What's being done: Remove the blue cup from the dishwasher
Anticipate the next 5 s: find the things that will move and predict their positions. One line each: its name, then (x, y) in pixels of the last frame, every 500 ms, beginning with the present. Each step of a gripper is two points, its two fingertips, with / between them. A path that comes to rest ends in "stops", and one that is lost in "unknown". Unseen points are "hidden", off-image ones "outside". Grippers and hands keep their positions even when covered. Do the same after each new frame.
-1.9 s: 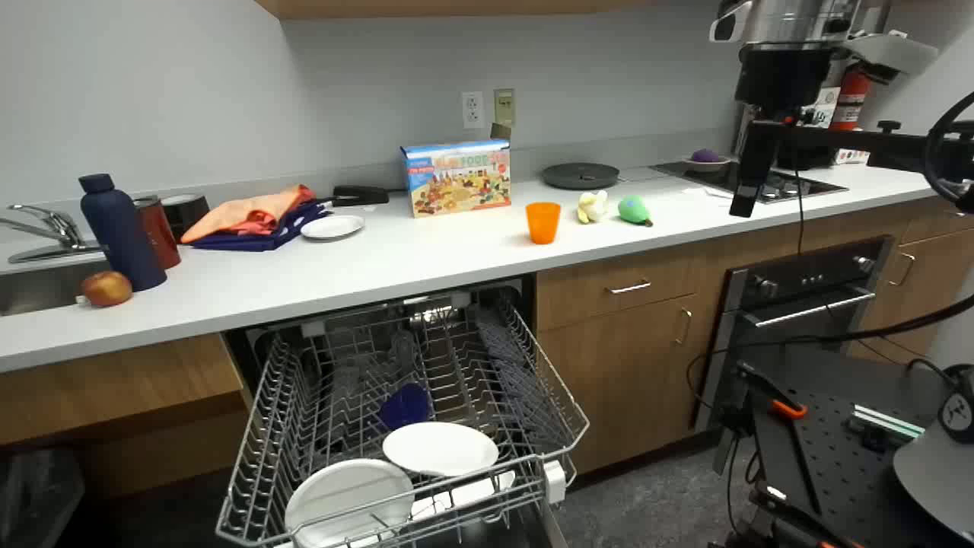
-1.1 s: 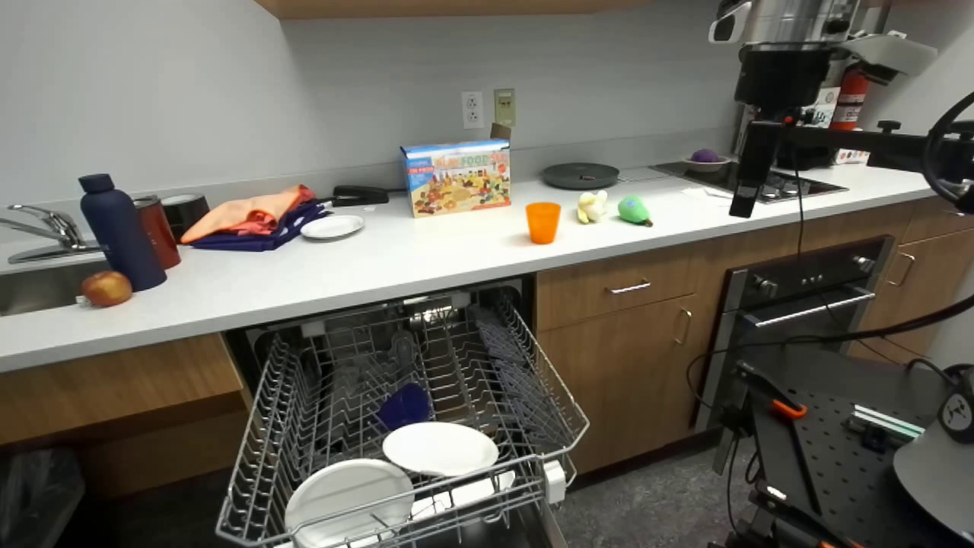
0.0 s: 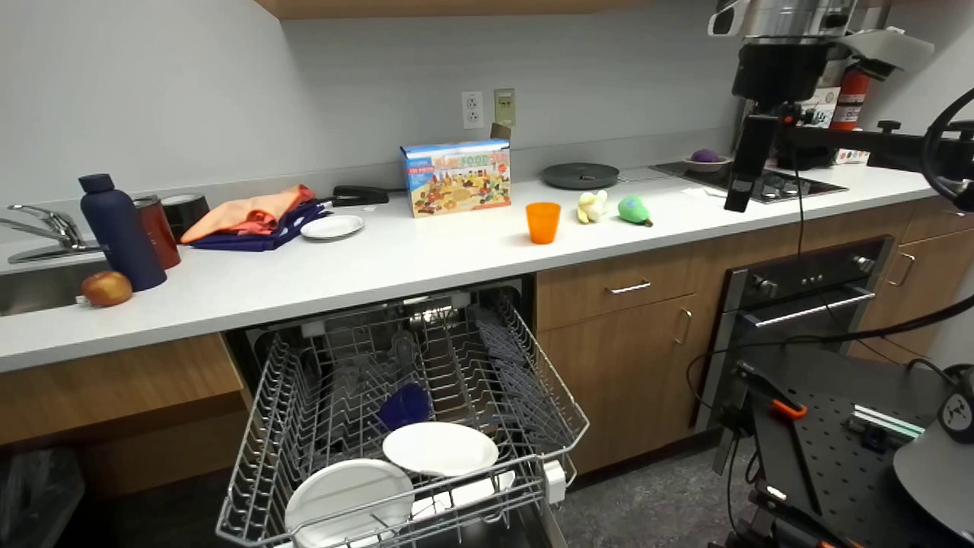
gripper: (740, 186)/(733, 207) (732, 182)/(724, 202) (734, 183)/(726, 203) (735, 183)/(729, 205) (735, 183)/(729, 204) (735, 183)/(729, 204) (722, 183)/(713, 204) (670, 177)/(655, 197) (637, 177)/(619, 197) (636, 180)/(618, 200) (591, 197)/(561, 217)

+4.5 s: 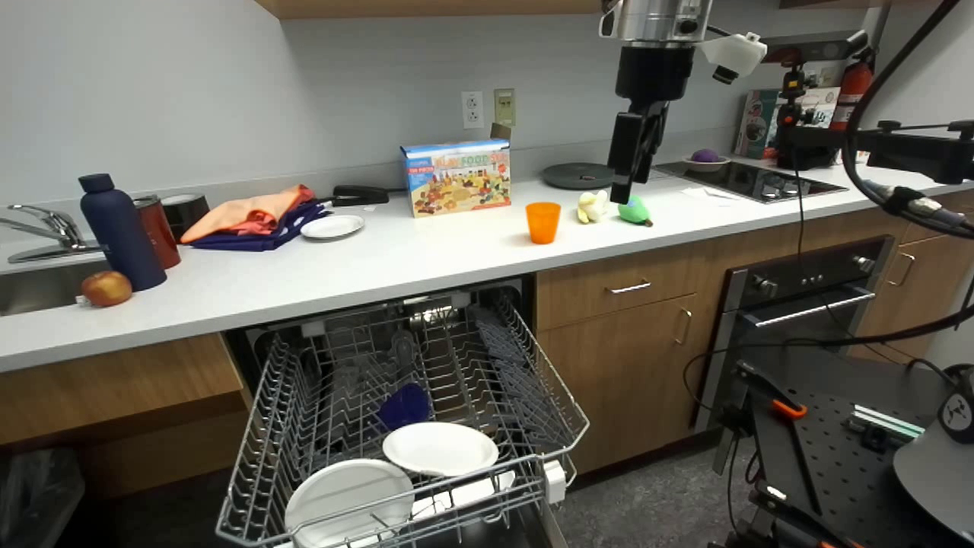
gripper: (637, 180)/(619, 199) (595, 195)/(567, 215) (530, 218)/(486, 235) (488, 230)/(442, 246) (486, 228)/(440, 244) (488, 234)/(443, 251) (486, 272)/(446, 292) (473, 286)/(434, 305) (463, 286)/(424, 305) stops

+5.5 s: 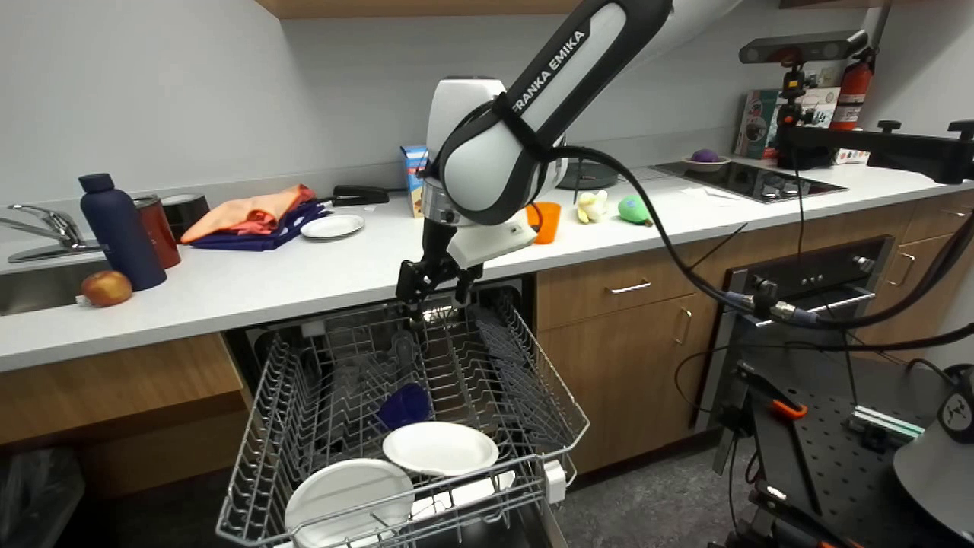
gripper: (458, 300)/(417, 317) (459, 298)/(418, 315) (461, 294)/(421, 312) (461, 294)/(421, 312) (461, 295)/(421, 312) (464, 302)/(423, 321) (475, 308)/(435, 329) stops

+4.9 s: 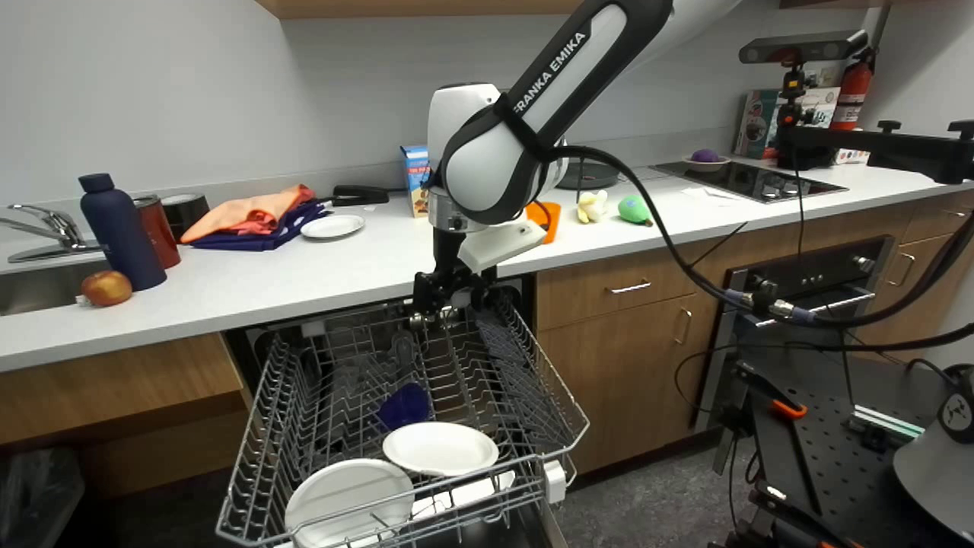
blue plastic cup: (405, 408) (405, 408) (405, 408) (405, 408) (405, 408) (405, 408) (405, 408) (405, 408) (404, 408) (397, 403) (381, 385)
gripper: (475, 308)/(436, 329) (472, 310)/(433, 330) (444, 333)/(404, 355) (428, 359)/(390, 386) (430, 366)/(391, 390) (420, 372)/(381, 393) (416, 384)/(375, 403) (414, 395)/(377, 411) (395, 403)/(382, 409) (384, 403)/(382, 404) (369, 391)/(367, 392)

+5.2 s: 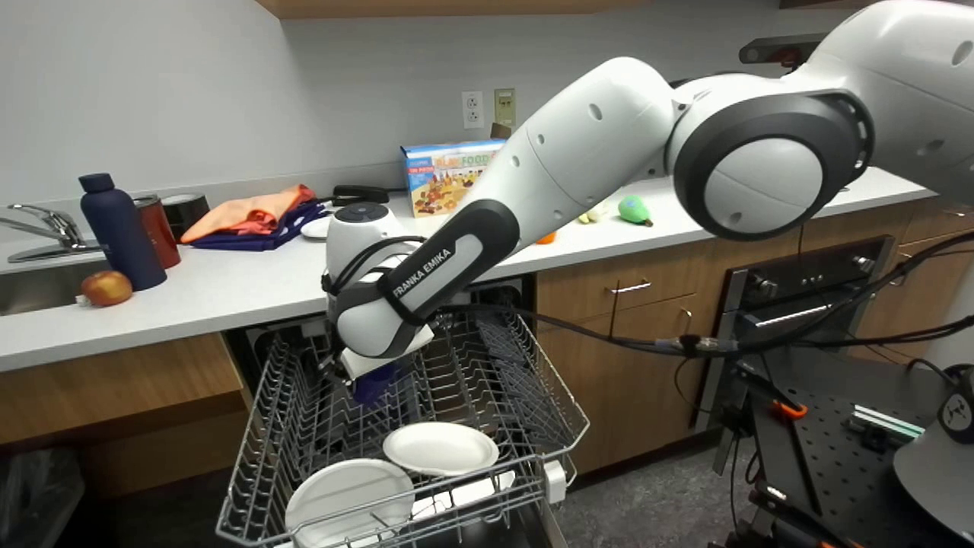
blue plastic cup: (374, 378) (346, 343) (337, 265) (367, 207) (401, 223) (435, 239) (440, 245) stops
gripper: (355, 385)/(353, 386) (328, 350)/(326, 352) (317, 267)/(314, 268) (352, 203)/(350, 203) (395, 214)/(393, 214) (425, 241)/(423, 241) (432, 246)/(427, 247) (439, 235)/(409, 240) (427, 206)/(383, 210) (393, 189)/(344, 191) (389, 193)/(341, 199)

